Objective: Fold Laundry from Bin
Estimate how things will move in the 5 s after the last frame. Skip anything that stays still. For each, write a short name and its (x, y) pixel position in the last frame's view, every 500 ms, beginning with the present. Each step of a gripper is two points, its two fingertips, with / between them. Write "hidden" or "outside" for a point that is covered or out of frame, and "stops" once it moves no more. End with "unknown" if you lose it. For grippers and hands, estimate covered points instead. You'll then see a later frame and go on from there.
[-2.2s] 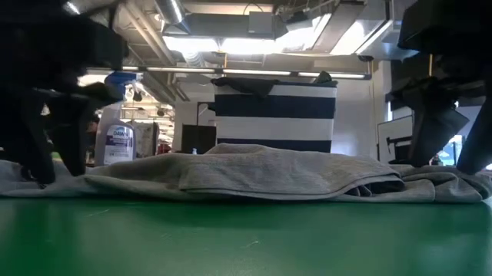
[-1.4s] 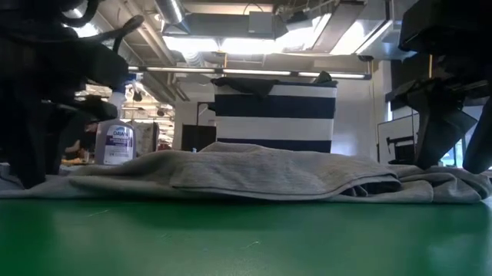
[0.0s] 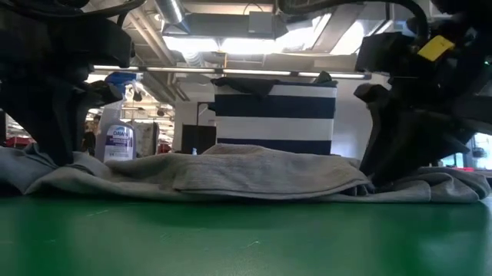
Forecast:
gray t-shirt: (241, 176) (240, 176) (240, 176) (240, 176) (240, 176) (228, 167) (220, 145) (226, 132) (236, 121) (247, 104) (246, 176)
robot's left gripper: (72, 165)/(67, 165) (72, 165)/(67, 165) (83, 164)/(72, 165) (76, 168)/(59, 167) (73, 166)/(69, 166) (80, 102)/(80, 102) (119, 45)/(119, 45) (147, 62)/(147, 62) (152, 17)/(152, 17) outside outside
robot's right gripper: (371, 184)/(363, 177) (357, 147)/(357, 147) (341, 155)/(341, 155) (341, 154)/(341, 154) (341, 155)/(341, 155) (344, 144)/(344, 144) (360, 94)/(360, 94) (335, 98)/(335, 98) (328, 48)/(328, 48) outside outside

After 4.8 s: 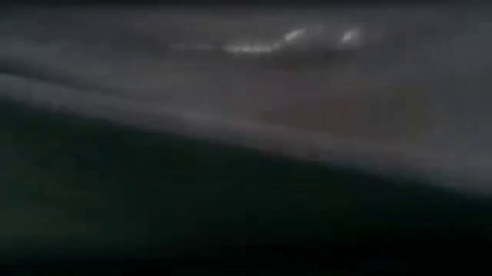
gray t-shirt: (254, 92) (246, 203) (246, 221) stops
robot's left gripper: outside outside (53, 70)/(43, 57) outside outside outside (4, 49)/outside (127, 141)/(128, 140) (135, 170)/(137, 170) (144, 173)/(148, 172) (174, 119)/(178, 115)
robot's right gripper: outside outside outside outside outside outside (462, 115)/(434, 123) (333, 165)/(341, 165) (345, 181)/(353, 180) (356, 182)/(361, 178) (335, 149)/(343, 151)

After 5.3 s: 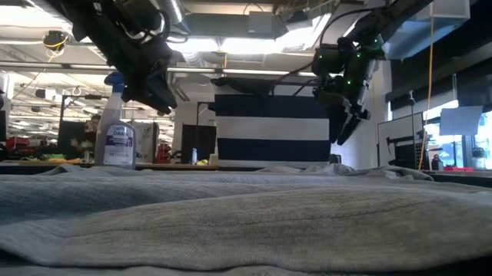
robot's left gripper: (171, 112)/(176, 106) (171, 111)/(176, 105) (171, 111)/(176, 106) (178, 114)/(184, 108) (194, 122)/(202, 116) (197, 120)/(203, 117) (197, 120)/(202, 117) (199, 113)/(205, 112) stops
robot's right gripper: (331, 143)/(339, 144) (327, 141)/(336, 143) (344, 154)/(357, 156) (349, 167)/(360, 168) (370, 167)/(379, 167) (383, 172)/(393, 171) (378, 165)/(379, 165) (351, 154)/(351, 154) (315, 141)/(323, 145) (350, 148)/(362, 150) (347, 166)/(354, 170)

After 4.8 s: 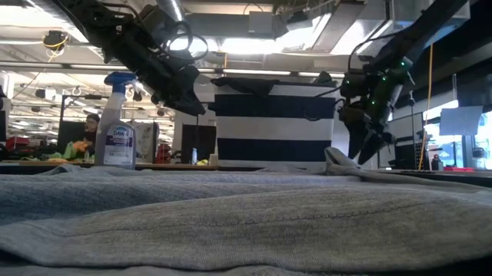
robot's right gripper: (349, 159)/(358, 164) (355, 165)/(356, 165) (315, 125)/(316, 126) (297, 144)/(301, 147) (329, 136)/(337, 138) (340, 171)/(349, 172) (312, 155)/(318, 158) (304, 143)/(310, 148) (308, 156)/(318, 163) (297, 159)/(298, 160) (275, 149)/(278, 152)

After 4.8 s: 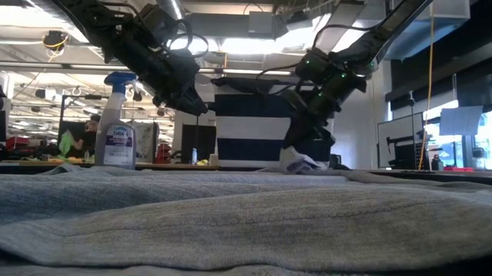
robot's left gripper: (201, 113)/(207, 111) (212, 104)/(217, 99) (272, 118)/(280, 114) (278, 154)/(287, 150) (278, 142)/(278, 142) (270, 140)/(270, 139) (277, 137)/(277, 136) (276, 130)/(276, 130) (275, 130)/(276, 130) (275, 131)/(275, 130) (270, 134)/(271, 134)
robot's right gripper: (282, 148)/(283, 149) (280, 116)/(287, 130) (309, 130)/(315, 135) (317, 135)/(321, 139) (317, 136)/(321, 139) (320, 149)/(329, 149) (317, 174)/(326, 177) (302, 157)/(311, 160) (301, 153)/(310, 155) (299, 164)/(308, 165) (291, 157)/(301, 160)

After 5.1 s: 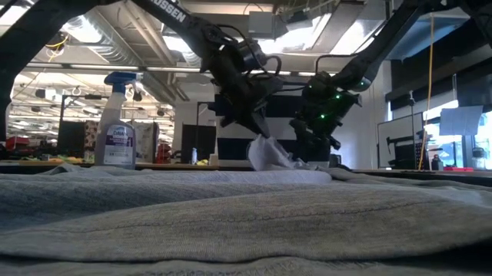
robot's left gripper: (265, 137)/(266, 137) (237, 149)/(238, 149) (249, 142)/(253, 139) (205, 133)/(208, 129) (168, 186)/(171, 185) (206, 131)/(207, 126) (188, 113)/(184, 103) (113, 85)/(101, 64) (83, 158)/(67, 155) (65, 194)/(48, 201) (63, 83)/(37, 50)
robot's right gripper: (293, 159)/(303, 162) (304, 155)/(312, 160) (322, 147)/(326, 154) (331, 167)/(335, 171) (392, 184)/(392, 181) (364, 135)/(367, 143) (422, 108)/(410, 129) outside outside outside outside

